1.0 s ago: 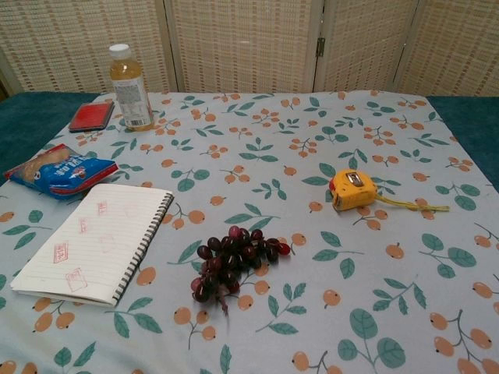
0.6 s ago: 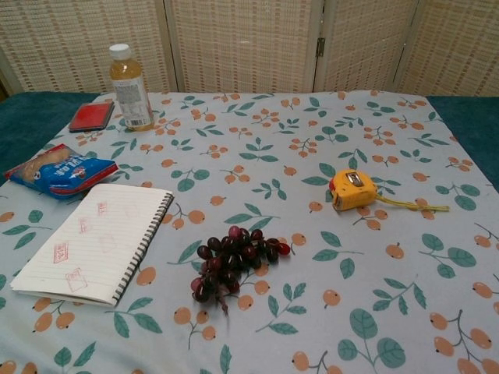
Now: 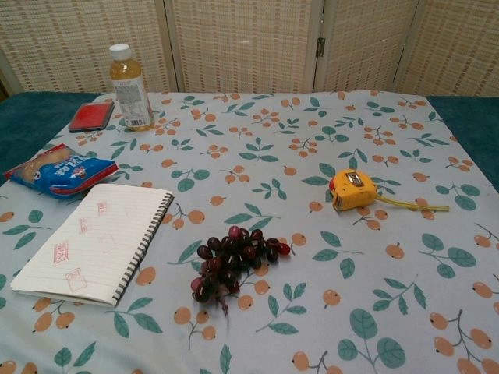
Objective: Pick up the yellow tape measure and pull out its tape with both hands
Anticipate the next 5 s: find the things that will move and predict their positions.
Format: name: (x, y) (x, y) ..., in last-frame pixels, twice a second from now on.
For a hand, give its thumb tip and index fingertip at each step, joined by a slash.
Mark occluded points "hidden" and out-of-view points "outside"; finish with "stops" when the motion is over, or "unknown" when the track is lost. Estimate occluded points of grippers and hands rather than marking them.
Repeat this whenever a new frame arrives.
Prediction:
yellow tape measure: (353, 190) (353, 190) (353, 190) (350, 187) (341, 166) (293, 137) (251, 131) (235, 134) (232, 142) (232, 147) (232, 149)
left robot hand: outside outside outside outside outside (126, 112)/(146, 25) (186, 125)/(203, 37) (223, 135)/(239, 49) (228, 139)/(241, 55) (229, 143)/(242, 60) (226, 141)/(244, 67)
right robot hand: outside (403, 191)/(361, 134) (373, 206)/(332, 156) (362, 203)/(333, 166) (346, 184)/(325, 148) (292, 155)/(287, 113) (247, 150)/(249, 106) (230, 153)/(234, 109) (227, 160)/(230, 117) (226, 166)/(229, 123) (225, 168)/(228, 125)

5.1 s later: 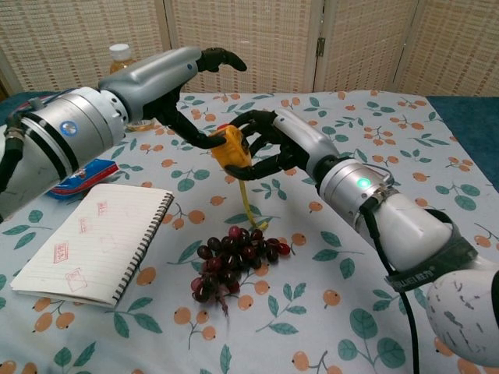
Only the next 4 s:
yellow tape measure: (232, 149) (233, 147) (234, 146) (237, 143) (237, 139) (239, 136) (258, 135) (294, 137) (351, 140)
left robot hand: (225, 140)/(245, 69) (221, 139)/(238, 80) (222, 128)/(233, 89) (217, 128)/(220, 108) (216, 121)/(219, 113) (211, 113)/(214, 106) (178, 93)/(180, 86) (126, 68)/(127, 60) (82, 59)/(83, 51)
right robot hand: (225, 168)/(228, 125) (227, 167)/(231, 124) (230, 166)/(233, 124) (234, 163)/(237, 121) (233, 159)/(238, 118) (236, 157)/(241, 117) (259, 157)/(262, 117) (299, 158)/(298, 119) (358, 162)/(353, 122)

